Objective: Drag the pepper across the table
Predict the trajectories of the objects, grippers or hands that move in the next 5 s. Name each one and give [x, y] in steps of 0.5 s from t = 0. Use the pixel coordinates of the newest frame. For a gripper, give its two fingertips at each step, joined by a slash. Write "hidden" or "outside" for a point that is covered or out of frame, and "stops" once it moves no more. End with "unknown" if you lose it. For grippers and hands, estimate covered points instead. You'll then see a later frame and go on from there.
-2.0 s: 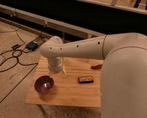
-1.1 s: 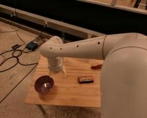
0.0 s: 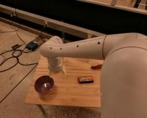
robot's right gripper: [51, 77]/[65, 76] [56, 75]/[69, 75] [66, 70]/[79, 72] [77, 66]/[89, 71] [85, 65]/[96, 71] [91, 64]/[100, 70] [91, 63]/[100, 70] [91, 63]/[100, 70] [94, 63]/[102, 70] [98, 62]/[105, 70] [100, 62]/[107, 69]

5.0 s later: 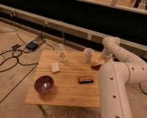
dark red pepper: [98, 67] [98, 67] [98, 67] [99, 67] [102, 67] [107, 69] [107, 68] [108, 69] [110, 69] [112, 69] [114, 69]
robot's right gripper: [100, 62]/[107, 69] [102, 62]/[108, 70] [104, 64]/[107, 68] [107, 66]/[107, 66] [112, 67]/[112, 67] [116, 68]/[116, 69] [116, 68]/[116, 69] [117, 68]/[118, 69] [117, 66]/[117, 67] [121, 68]/[122, 68] [124, 68]/[124, 69]

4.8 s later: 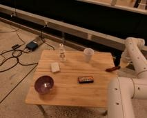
dark red pepper: [113, 69] [115, 69] [114, 69] [115, 69] [115, 69] [116, 69] [118, 70] stops
robot's right gripper: [123, 68]/[123, 68] [124, 68]/[125, 69] [125, 68]/[125, 69] [125, 68]/[125, 69] [123, 67]/[124, 68] [126, 68]/[127, 69] [128, 69]/[128, 70] stops

